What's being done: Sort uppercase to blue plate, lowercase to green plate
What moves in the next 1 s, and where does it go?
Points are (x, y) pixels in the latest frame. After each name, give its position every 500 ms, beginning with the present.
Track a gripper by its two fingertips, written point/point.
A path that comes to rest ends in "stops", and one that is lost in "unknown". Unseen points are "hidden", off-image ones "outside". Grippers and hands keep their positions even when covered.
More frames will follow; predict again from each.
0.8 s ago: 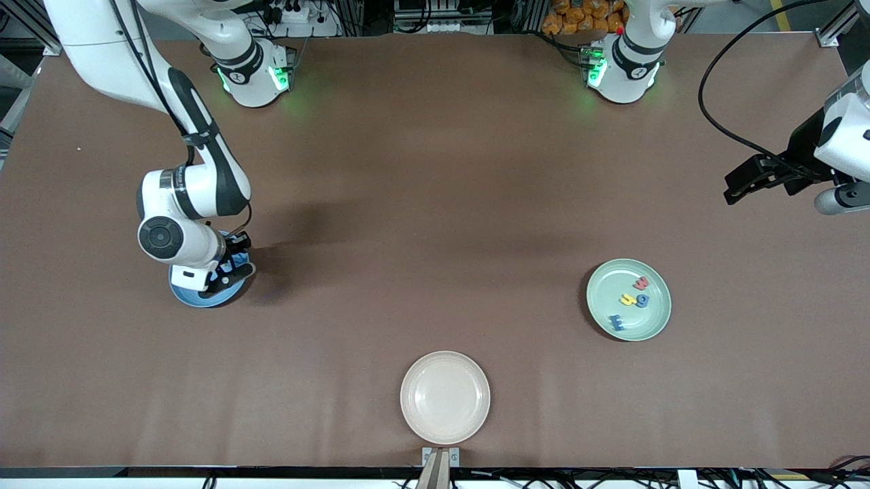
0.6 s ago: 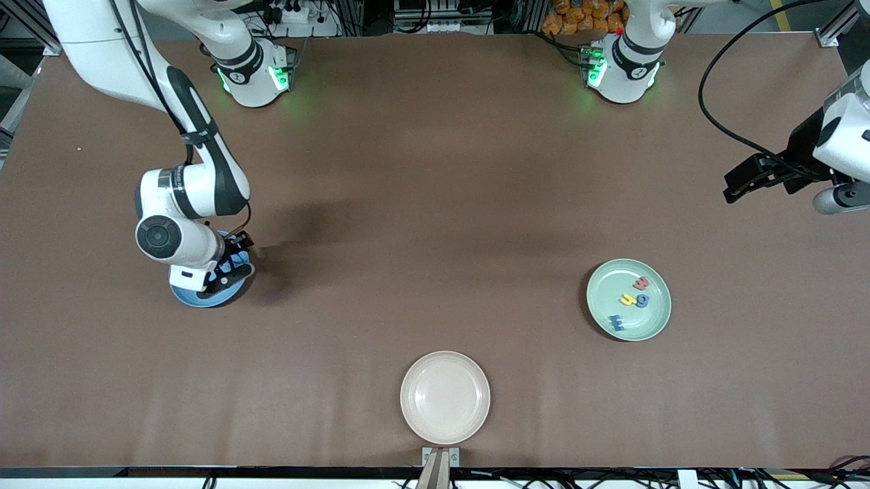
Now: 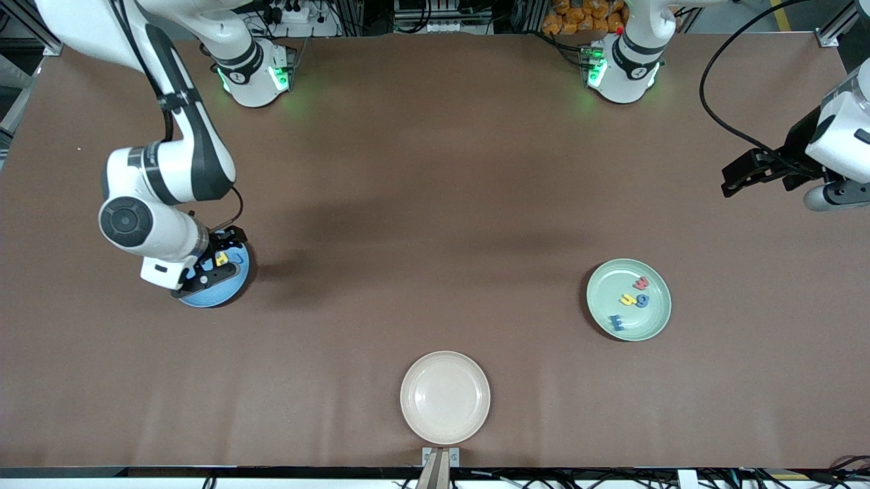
robot's right gripper: (203, 259)/(238, 244) (133, 239)/(181, 226) (81, 199)/(138, 191)

